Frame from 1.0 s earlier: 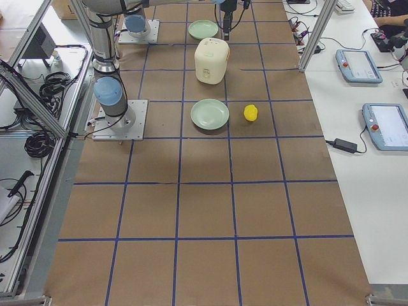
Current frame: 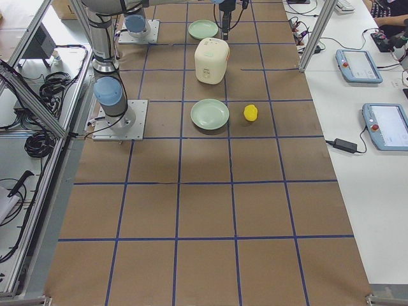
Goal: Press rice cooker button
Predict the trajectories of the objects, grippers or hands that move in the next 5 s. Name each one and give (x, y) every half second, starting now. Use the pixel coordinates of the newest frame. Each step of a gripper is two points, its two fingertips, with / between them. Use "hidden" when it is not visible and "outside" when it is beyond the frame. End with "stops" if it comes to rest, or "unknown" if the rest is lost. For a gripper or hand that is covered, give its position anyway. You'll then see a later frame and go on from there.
cream rice cooker lid: (212, 49) (212, 49) (212, 49) (212, 49) (212, 49) (212, 49) (212, 49) (212, 49) (212, 48) (212, 44) (214, 39)
black robot gripper: (224, 40)/(226, 40) (221, 41)/(223, 41) (215, 43)/(217, 43) (210, 45)/(212, 45) (209, 50)/(211, 50) (208, 54)/(210, 54) (206, 56)/(208, 56) (205, 56)/(207, 56) (207, 53)/(209, 53) (211, 48)/(213, 48) (215, 47)/(217, 47)

